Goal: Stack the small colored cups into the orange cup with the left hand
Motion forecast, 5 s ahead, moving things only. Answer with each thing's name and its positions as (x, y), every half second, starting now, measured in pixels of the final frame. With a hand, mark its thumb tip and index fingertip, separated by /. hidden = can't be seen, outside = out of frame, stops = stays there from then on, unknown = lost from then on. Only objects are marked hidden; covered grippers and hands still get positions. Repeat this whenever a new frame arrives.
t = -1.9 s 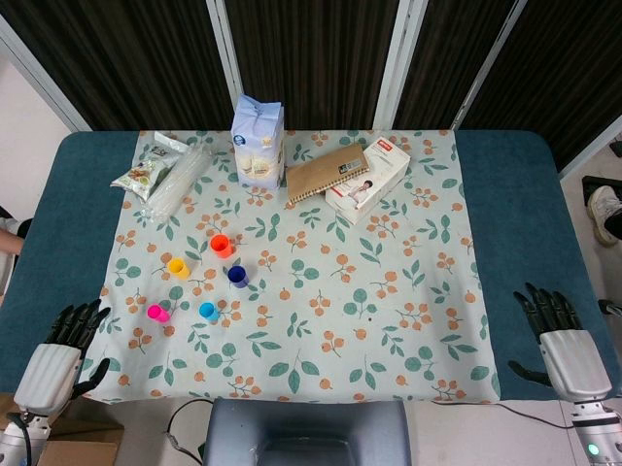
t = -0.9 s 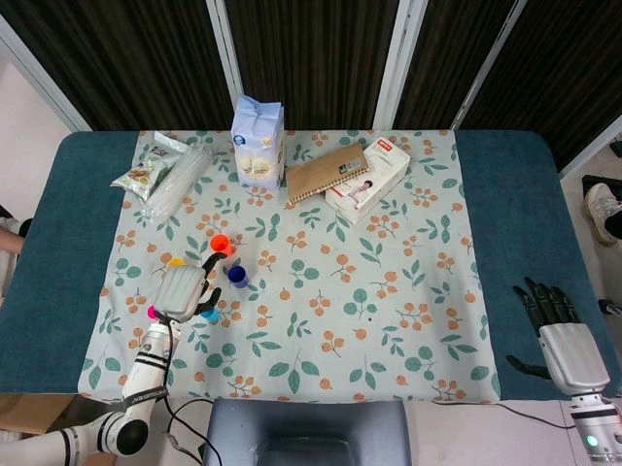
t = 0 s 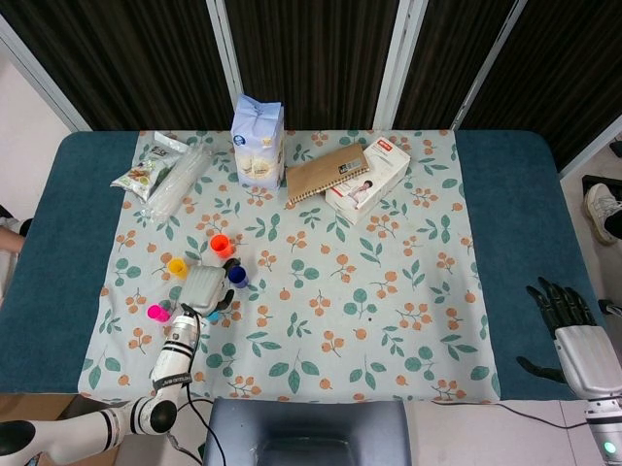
dark blue cup: (238, 277) (239, 278) (232, 261) (213, 241) (220, 246) stops
yellow cup: (178, 268) (178, 268) (178, 268) hidden hidden (178, 268) (178, 268) (179, 264) (183, 241) (207, 236) (218, 242)
left robot hand: (231, 291)/(239, 261) (238, 289)/(243, 266) (233, 272)/(236, 250) (214, 252)/(217, 231) (220, 257)/(223, 229) (196, 269)/(197, 228) (176, 283)/(176, 252) (179, 276)/(179, 253) (184, 252)/(182, 231) (207, 247)/(206, 226) (218, 253)/(217, 231)
right robot hand: (517, 358)/(528, 286) (520, 360)/(531, 288) (521, 360)/(533, 288) (523, 359)/(535, 287) (526, 360)/(539, 287) (521, 360)/(533, 288) (518, 360)/(530, 288) (520, 357)/(533, 286) (519, 357)/(531, 286) (524, 356)/(538, 286) (526, 356)/(541, 285)

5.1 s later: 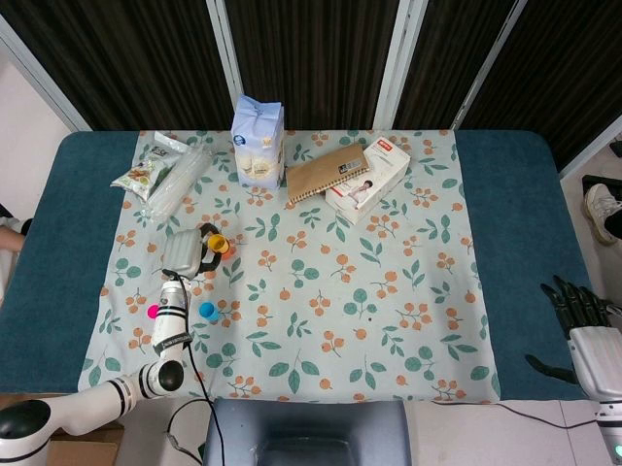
light blue cup: (209, 312) (209, 312) (209, 312) (209, 312) (209, 310) (212, 282) (217, 243) stops
left robot hand: (219, 254)/(218, 233) (222, 271)/(220, 224) (213, 323)/(219, 278) (213, 324)/(219, 293) (211, 319)/(215, 298) (213, 291)/(216, 271) (218, 253)/(220, 233) (220, 253)/(221, 233) (219, 258)/(217, 216) (168, 308)/(169, 265) (156, 324)/(158, 292)
right robot hand: (526, 356)/(541, 284) (525, 357)/(539, 286) (518, 362)/(531, 290) (519, 363)/(531, 290) (520, 363)/(531, 291) (521, 362)/(532, 290) (524, 360)/(538, 288) (527, 358)/(542, 287) (525, 358)/(541, 286) (519, 361)/(530, 290) (517, 361)/(529, 289)

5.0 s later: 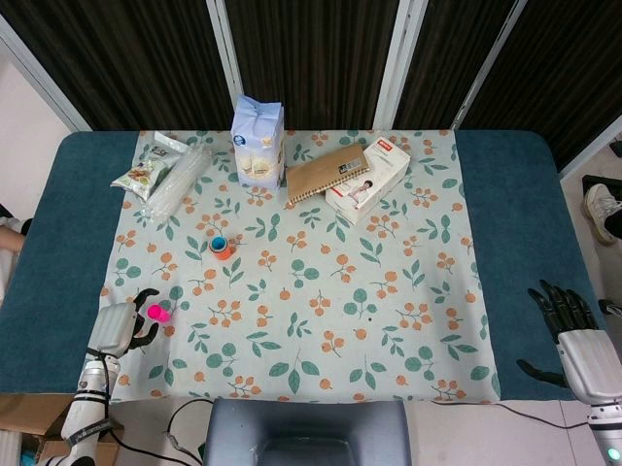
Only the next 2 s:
pink cup: (158, 314) (158, 310) (158, 293) (194, 254) (212, 240)
left robot hand: (156, 324)/(158, 292) (159, 321)/(161, 300) (161, 302)/(161, 284) (197, 263)/(197, 245) (214, 249)/(214, 231)

